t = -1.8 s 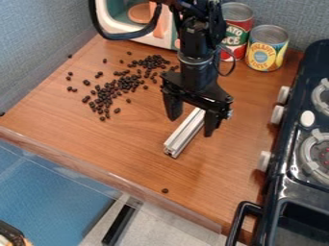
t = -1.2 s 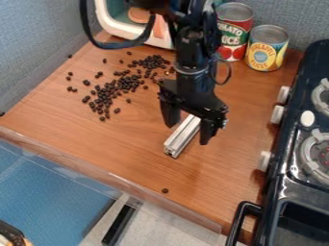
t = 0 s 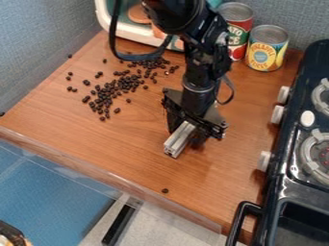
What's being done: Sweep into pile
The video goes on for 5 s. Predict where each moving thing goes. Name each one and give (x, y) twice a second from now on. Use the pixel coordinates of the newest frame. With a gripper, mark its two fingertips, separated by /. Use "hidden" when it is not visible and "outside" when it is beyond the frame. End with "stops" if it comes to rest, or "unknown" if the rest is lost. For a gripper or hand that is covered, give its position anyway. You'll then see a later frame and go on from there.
silver aluminum bar: (193, 125) (205, 103) (215, 86) (212, 83) (207, 77) (199, 75) (196, 78) (196, 76) (193, 76) (179, 79) (165, 84)
black robot gripper: (174, 135)/(196, 145) (192, 114)/(210, 119) (206, 99)/(225, 98) (206, 98)/(224, 94) (204, 92)/(221, 87) (197, 91)/(214, 85) (195, 93)/(211, 88) (194, 91)/(211, 85) (193, 91)/(208, 84) (179, 95)/(195, 87) (165, 100)/(181, 92)

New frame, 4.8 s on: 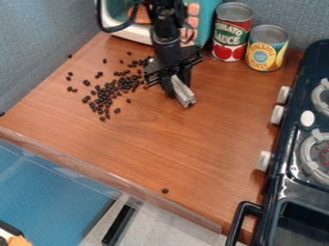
silver aluminum bar: (171, 81) (156, 88) (140, 95) (141, 91) (170, 76) (179, 79) (189, 82) (177, 78) (166, 75) (154, 71) (162, 69)
dark coffee beans: (121, 82) (120, 83) (116, 84) (113, 85) stops
black robot gripper: (171, 97)/(187, 89) (156, 105)/(172, 97) (140, 111)/(156, 103) (141, 108)/(156, 99) (169, 93)/(185, 85) (177, 96)/(193, 89) (184, 98)/(202, 94) (174, 94)/(191, 89) (164, 91)/(181, 85) (154, 87)/(170, 81) (162, 85)/(179, 78)

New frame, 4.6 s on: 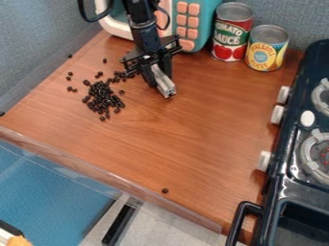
silver aluminum bar: (152, 70) (165, 68) (179, 67) (182, 68) (177, 71) (173, 74) (158, 79) (141, 85) (135, 87) (149, 84) (158, 86)
black robot gripper: (152, 86)/(168, 80) (165, 85)/(182, 78) (178, 84)/(195, 77) (181, 85)/(198, 78) (177, 88)/(193, 80) (173, 90)/(189, 83) (158, 96)/(174, 88) (141, 101)/(156, 93) (136, 103)/(151, 95) (148, 100)/(164, 92) (156, 101)/(173, 96)

